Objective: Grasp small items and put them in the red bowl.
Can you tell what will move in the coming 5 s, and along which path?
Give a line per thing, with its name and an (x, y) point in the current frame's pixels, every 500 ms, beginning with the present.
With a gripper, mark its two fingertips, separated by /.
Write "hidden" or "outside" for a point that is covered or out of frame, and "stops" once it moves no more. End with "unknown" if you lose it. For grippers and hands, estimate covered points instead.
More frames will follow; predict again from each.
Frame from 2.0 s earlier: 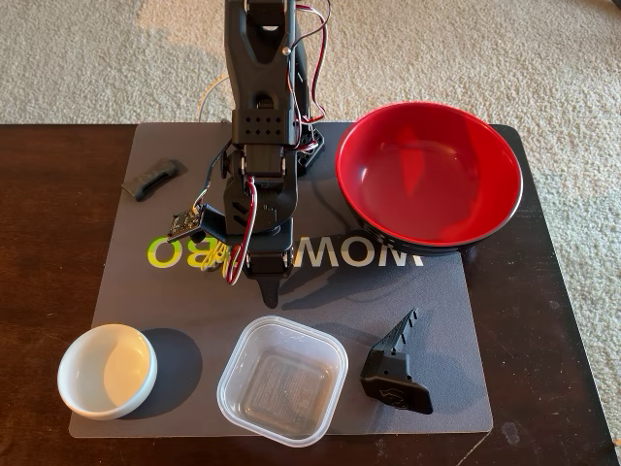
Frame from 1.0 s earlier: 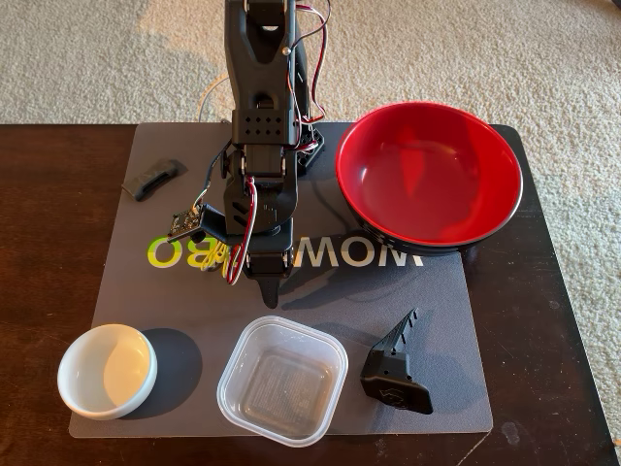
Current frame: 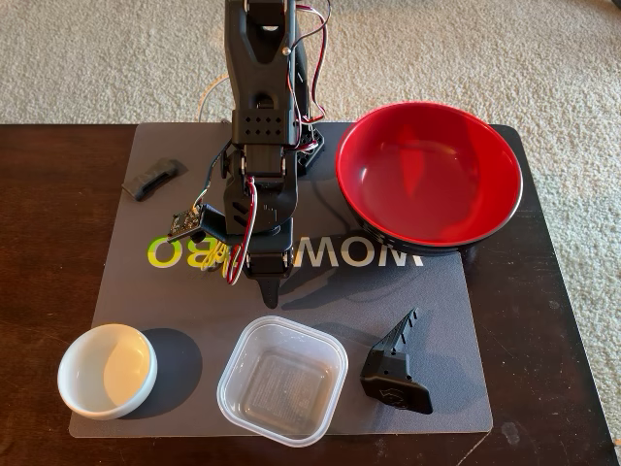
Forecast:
clear plastic container: (282, 381) (282, 381) (282, 381) (282, 381) (264, 339) (434, 178) (428, 178) (431, 183) (423, 189) stops
black pointed plastic part: (394, 371) (394, 371) (394, 371) (394, 371) (394, 371) (394, 371) (394, 371) (394, 371) (394, 371) (394, 371) (379, 384)
black robot gripper: (270, 284)/(271, 307) (262, 268)/(270, 286) (244, 287)/(263, 321) (245, 329)/(265, 366) (244, 299)/(249, 304) (363, 178)/(378, 156) (377, 187)/(391, 178) (382, 184)/(433, 166) (364, 234)/(442, 226) (364, 347)/(424, 344) (367, 370)/(376, 373)

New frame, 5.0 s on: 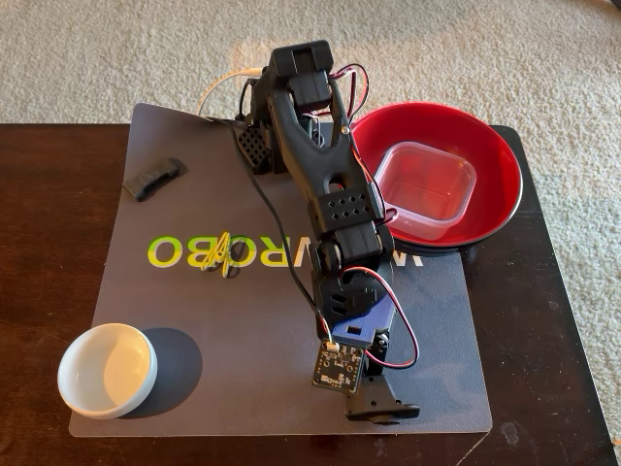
black pointed plastic part: (379, 384) (386, 278) (442, 166) (416, 182) (421, 184) stops
small white bowl: (108, 371) (108, 371) (108, 371) (108, 371) (108, 371) (108, 371) (108, 371) (114, 345) (200, 311) (404, 228) (437, 155)
black robot gripper: (367, 370)/(376, 373) (359, 262)/(375, 262) (407, 181)/(432, 159) (380, 191)/(433, 171) (346, 217)/(418, 214) (241, 264)/(270, 280) (136, 311)/(122, 346) (125, 302)/(122, 318) (188, 277)/(190, 285) (358, 218)/(372, 212) (397, 169)/(422, 149)

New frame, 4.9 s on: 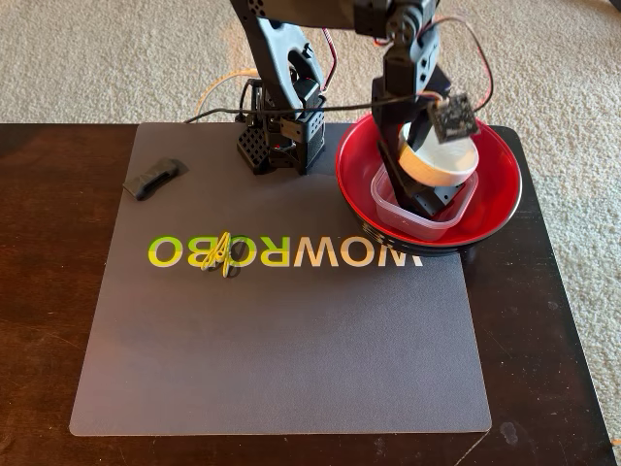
small white bowl: (439, 153) (430, 162) (427, 166) (427, 166) (427, 166) (427, 166) (427, 166) (427, 166) (427, 166) (429, 166) (441, 155)
dark grey flat clip: (154, 179) (154, 179) (154, 179) (154, 179) (154, 179) (154, 179) (153, 180) (140, 172) (140, 178) (291, 184) (384, 201)
black robot gripper: (400, 170)/(416, 149) (388, 167)/(443, 149) (295, 188)/(328, 198) (191, 165)/(186, 199) (151, 140)/(147, 171) (147, 148)/(154, 173) (151, 164)/(165, 186) (144, 169)/(149, 179) (142, 175)/(148, 186) (289, 187)/(302, 185) (374, 196)/(415, 178)

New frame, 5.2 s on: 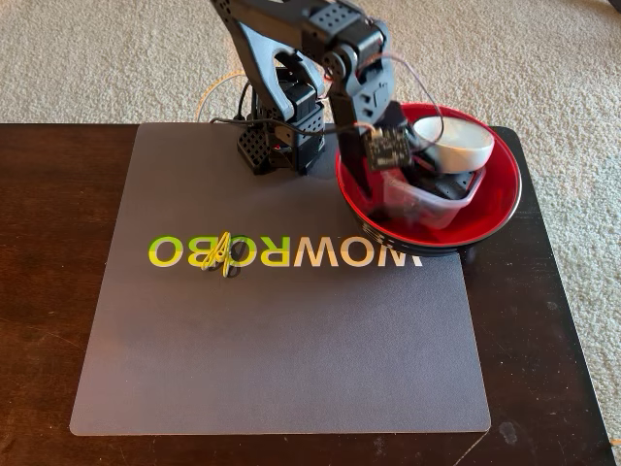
dark grey flat clip: (386, 215) (396, 224) stops
yellow clothespin: (218, 254) (218, 254) (218, 254) (218, 254) (218, 254) (213, 254) (260, 223) (392, 203) (420, 227) stops
black robot gripper: (370, 198)/(435, 171) (287, 208)/(369, 213) (221, 205)/(278, 229) (203, 221)/(255, 239) (203, 249)/(238, 262) (208, 253)/(219, 261) (256, 230)/(276, 232) (376, 204)/(410, 198) (383, 220)/(438, 219) (305, 232)/(354, 252) (219, 259)/(225, 290)

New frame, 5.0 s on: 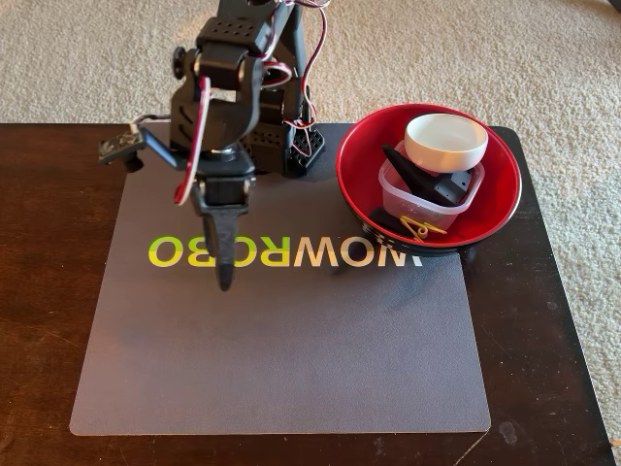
black robot gripper: (219, 259)/(225, 290) (223, 262)/(224, 292) (227, 264)/(222, 294) (239, 267)/(232, 300) (245, 269)/(243, 301) (245, 269)/(243, 301) (288, 263)/(310, 287) (319, 256)/(358, 273) (269, 267)/(289, 290) (185, 288)/(172, 323) (251, 274)/(268, 303)

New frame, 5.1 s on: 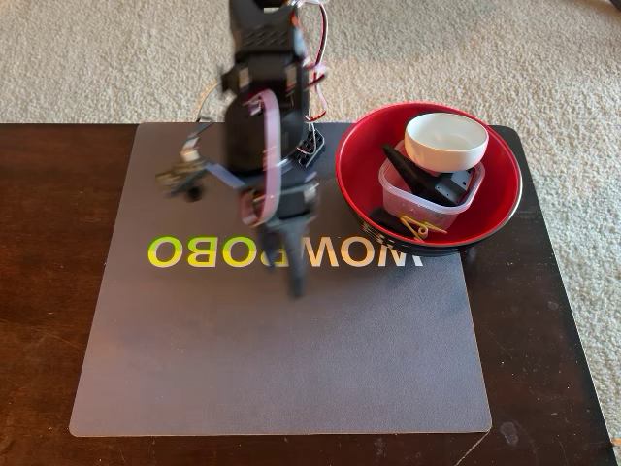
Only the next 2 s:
black robot gripper: (272, 269)/(298, 297) (290, 258)/(323, 280) (301, 251)/(339, 270) (301, 251)/(339, 270) (301, 251)/(350, 270)

